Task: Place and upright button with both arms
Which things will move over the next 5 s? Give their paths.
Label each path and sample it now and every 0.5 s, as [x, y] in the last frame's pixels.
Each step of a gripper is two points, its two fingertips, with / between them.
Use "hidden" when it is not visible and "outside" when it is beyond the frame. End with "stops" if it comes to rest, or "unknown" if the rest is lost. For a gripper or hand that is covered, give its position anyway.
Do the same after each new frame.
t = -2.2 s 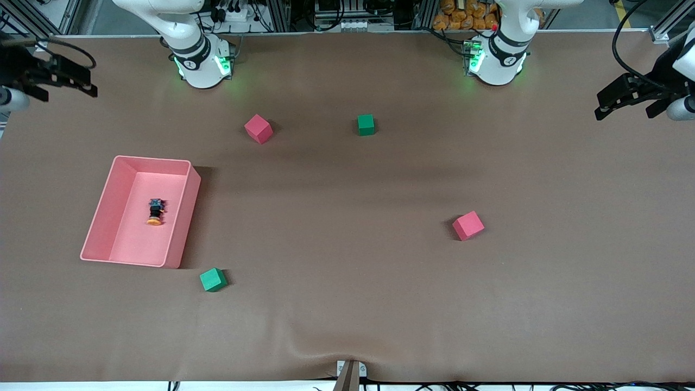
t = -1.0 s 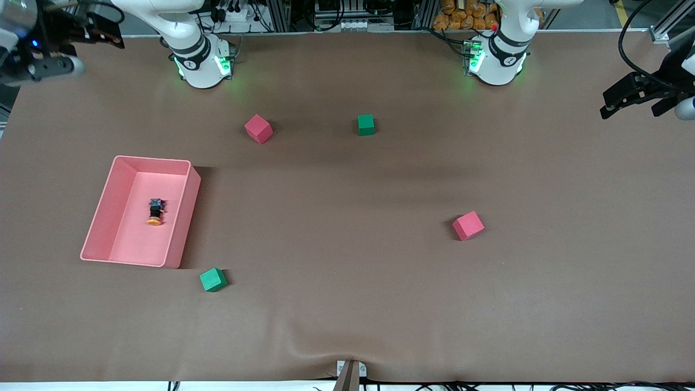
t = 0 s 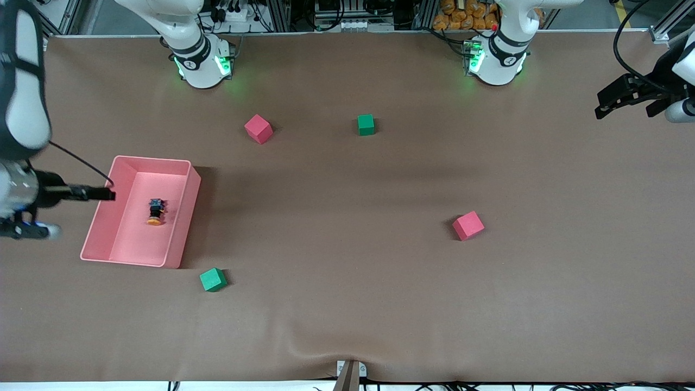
black push button with orange cap: [156, 212] [156, 212] [156, 212] [156, 212] [156, 212] [155, 210] [165, 210] [178, 210] [237, 210] [343, 206] [363, 201]
robot's left gripper: [599, 115]/[647, 113] [594, 116]/[641, 113] [586, 121]/[632, 119] [571, 126]/[617, 125] [558, 133]/[603, 134] [562, 128]/[608, 128] [568, 118]/[614, 118] [574, 118]/[620, 117] [575, 120]/[620, 119] [572, 131]/[614, 128] [558, 131]/[596, 128]
robot's right gripper: [78, 193]/[112, 195] [99, 209]/[128, 213] [126, 209]/[153, 212] [129, 211]/[156, 213] [140, 213]/[164, 215] [148, 214]/[157, 214] [132, 211]/[142, 212] [121, 214]/[133, 215] [236, 216]/[248, 218] [347, 206]/[358, 206] [357, 205]/[367, 205]

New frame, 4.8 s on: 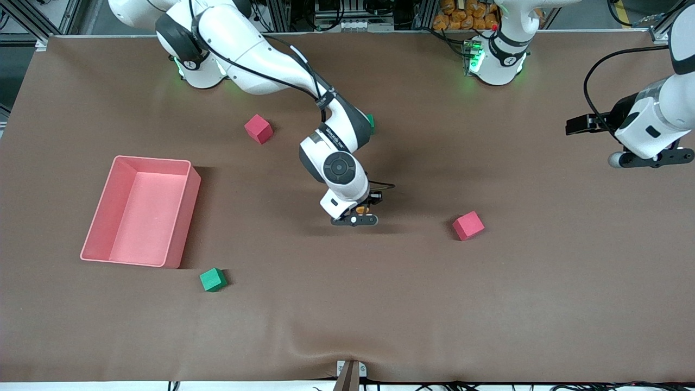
robot's left gripper: [569, 131]/[609, 128] [533, 140]/[568, 139] [468, 163]/[503, 165] [415, 178]/[449, 182] [386, 197]/[417, 199] [354, 203]/[383, 202] [353, 201]/[378, 201] [351, 199]/[374, 198] [351, 197]/[372, 197] stops
robot's right gripper: [358, 204]/[368, 204] [357, 204]/[369, 203] [346, 209]/[375, 208] [292, 210]/[326, 214] [132, 193]/[169, 202] [57, 187]/[99, 192] [57, 170]/[100, 174] [33, 148]/[76, 148] [16, 139]/[63, 138] [29, 137]/[78, 135] [24, 136]/[73, 135]

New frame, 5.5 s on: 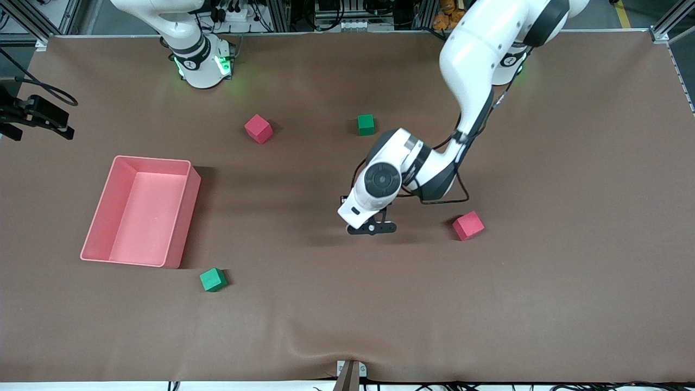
black push button with orange cap: hidden [359, 213] [353, 209] [337, 201] [326, 197] stops
robot's left gripper: [355, 206]/[368, 205] [355, 210]/[368, 206] [344, 210]/[356, 204] [326, 200]/[337, 194] [314, 195]/[327, 192] [321, 200]/[333, 197] [318, 197]/[340, 192] [299, 159]/[324, 148] [291, 133]/[318, 118] [377, 172]/[407, 149] [470, 167]/[510, 149]

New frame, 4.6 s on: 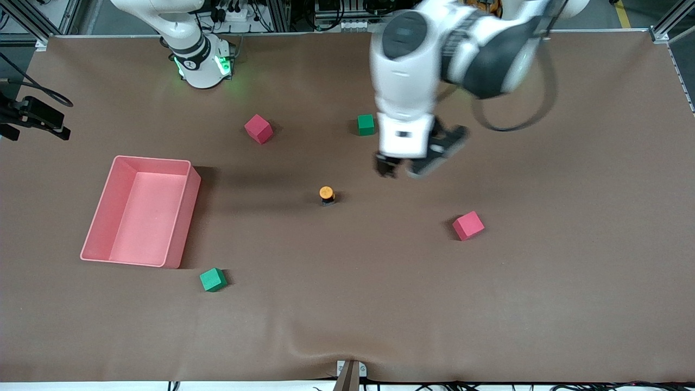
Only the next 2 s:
robot's left gripper: [396, 176]/[426, 152] [490, 162]/[531, 146] [582, 127]/[629, 124] [591, 108]/[639, 104] [594, 104]/[643, 101]

